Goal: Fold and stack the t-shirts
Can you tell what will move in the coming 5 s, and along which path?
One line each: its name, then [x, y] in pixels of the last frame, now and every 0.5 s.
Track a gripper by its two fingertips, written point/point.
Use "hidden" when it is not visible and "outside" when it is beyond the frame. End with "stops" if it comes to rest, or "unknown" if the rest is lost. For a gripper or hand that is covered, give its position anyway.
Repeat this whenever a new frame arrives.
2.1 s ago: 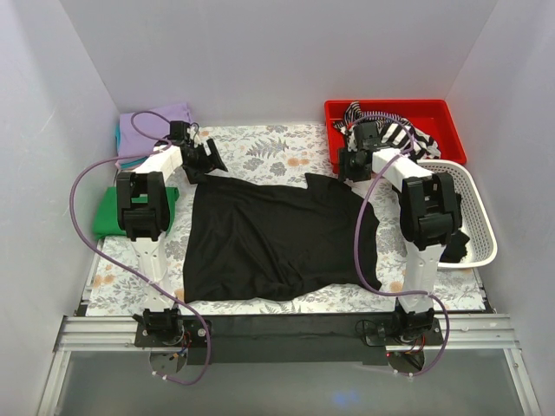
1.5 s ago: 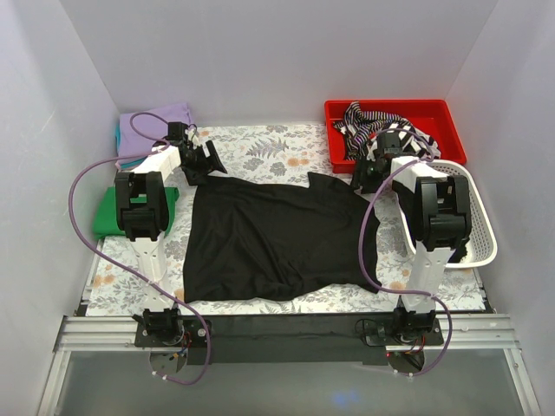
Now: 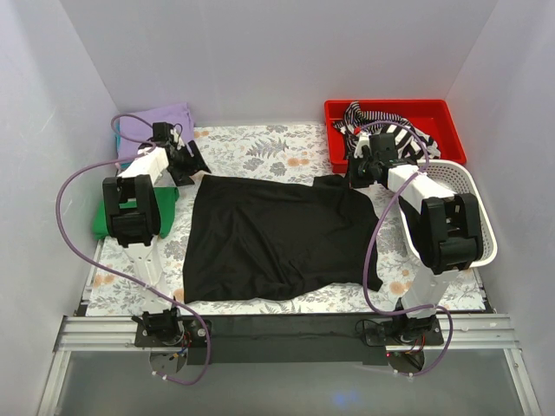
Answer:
robot's left gripper: [196, 182]/[210, 173] [204, 179]/[207, 177] [210, 178]/[210, 178] [191, 157]/[191, 157] [186, 165]/[186, 165] [188, 181]/[188, 181] [191, 216]/[191, 216] [184, 196]/[192, 188] [210, 195]/[216, 190] [215, 198]/[220, 193] [215, 198]/[220, 194]
robot's right gripper: [343, 184]/[343, 184] [342, 182]/[342, 182] [342, 183]/[342, 183] [348, 177]/[348, 177] [348, 173]/[348, 173] [339, 200]/[339, 200] [338, 227]/[341, 227] [337, 210]/[353, 208] [339, 213]/[354, 212] [346, 220]/[360, 222] [341, 217]/[344, 218]

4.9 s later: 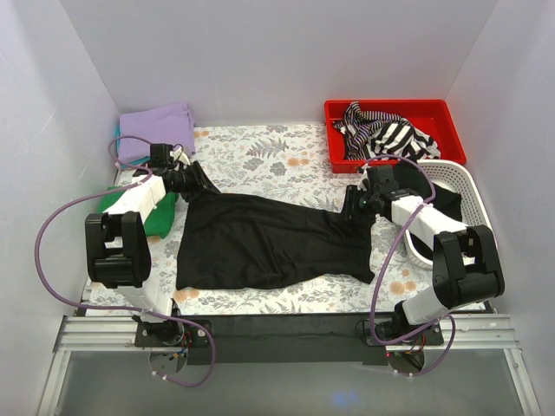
black t-shirt: [271, 243] [271, 243] [271, 243] [271, 243] [271, 243] [271, 243] [271, 243] [273, 237] [275, 234] stops
robot's left gripper: [215, 198]/[220, 194] [215, 199]/[221, 195] [216, 203]/[221, 199] [216, 206]/[222, 202] [222, 206]/[228, 202] [227, 203]/[231, 200] [226, 206]/[230, 203] [224, 215]/[226, 213] stops
robot's right gripper: [339, 218]/[350, 219] [337, 220]/[337, 220] [328, 248]/[328, 248] [337, 259]/[346, 259] [340, 232]/[354, 233] [340, 228]/[350, 229] [346, 229]/[346, 229] [350, 213]/[350, 213] [356, 202]/[356, 202] [359, 188]/[359, 188] [358, 178]/[360, 178]

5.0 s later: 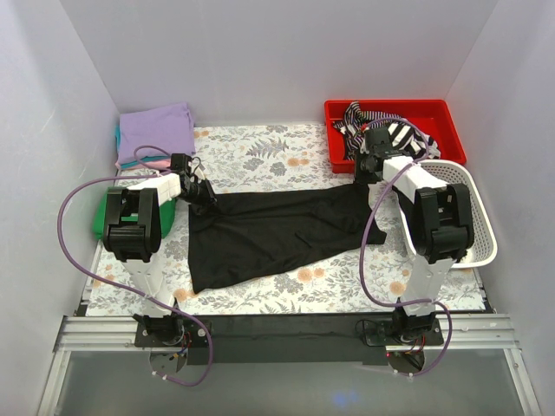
robot's right gripper: [355, 181]/[360, 181] [356, 193]/[362, 194] [356, 198]/[365, 198] [364, 205]/[372, 207] [360, 205]/[367, 208] [361, 206]/[368, 209] [361, 208]/[368, 211] [363, 211]/[363, 211] [367, 188]/[367, 188] [361, 186]/[372, 189] [341, 186]/[355, 187]

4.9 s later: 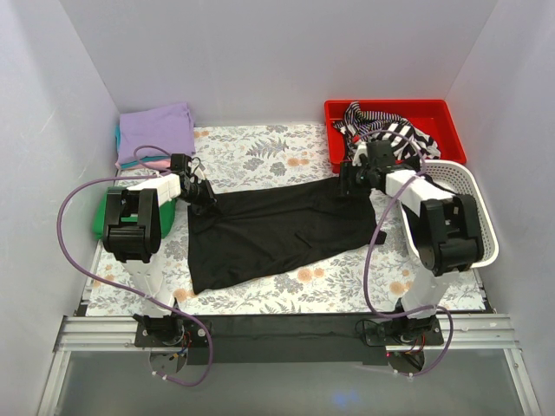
robot's left gripper: [223, 214]/[224, 214] [223, 214]/[224, 214] [223, 214]/[224, 214] [223, 214]/[224, 214] [223, 215]/[224, 214] [223, 215]/[224, 214] [223, 215]/[224, 214] [223, 214]/[224, 214] [221, 202]/[222, 202] [216, 206]/[216, 206] [209, 195]/[210, 195]
robot's right gripper: [333, 193]/[346, 193] [311, 198]/[324, 196] [323, 201]/[323, 201] [319, 217]/[326, 215] [331, 211]/[347, 208] [325, 207]/[340, 204] [330, 232]/[344, 230] [336, 224]/[353, 222] [326, 203]/[341, 201] [332, 190]/[346, 190] [335, 196]/[349, 195]

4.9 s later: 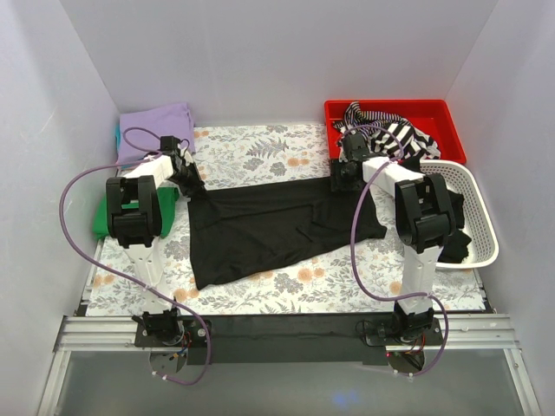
robot's left gripper: [209, 197]/[209, 197] [207, 171]/[211, 169] [230, 229]/[232, 229] [229, 237]/[230, 236] [232, 239]/[232, 238] [235, 234]/[236, 233] [234, 235]/[235, 234] [226, 240]/[227, 239] [226, 229]/[227, 229] [212, 213]/[212, 213] [209, 206]/[210, 205]
robot's right gripper: [333, 191]/[346, 191] [327, 181]/[343, 178] [296, 226]/[310, 220] [296, 236]/[307, 230] [302, 233]/[302, 233] [317, 252]/[317, 252] [321, 286]/[326, 284] [338, 237]/[362, 237] [332, 214]/[351, 211] [321, 207]/[339, 204] [323, 207]/[341, 204]

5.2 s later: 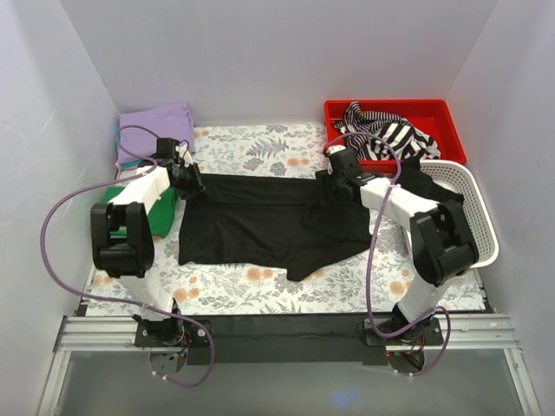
black t-shirt: [277, 223] [277, 223] [277, 223] [277, 222] [276, 221] [276, 220] [275, 219] [275, 219] [274, 216] [274, 214] [275, 211]
robot's left gripper: [208, 198]/[211, 197] [206, 236]/[209, 234] [198, 248]/[201, 246] [199, 253]/[201, 252] [200, 253]/[201, 252] [200, 254]/[200, 254] [191, 266]/[212, 253] [200, 261]/[202, 260] [198, 263]/[198, 263] [191, 245]/[191, 245] [196, 223]/[196, 223]
robot's right gripper: [323, 200]/[342, 195] [299, 221]/[315, 213] [290, 247]/[307, 238] [294, 249]/[303, 244] [296, 247]/[302, 244] [312, 244]/[312, 244] [320, 241]/[321, 240] [322, 237]/[324, 236] [340, 233]/[340, 233] [353, 233]/[353, 233] [356, 226]/[356, 226]

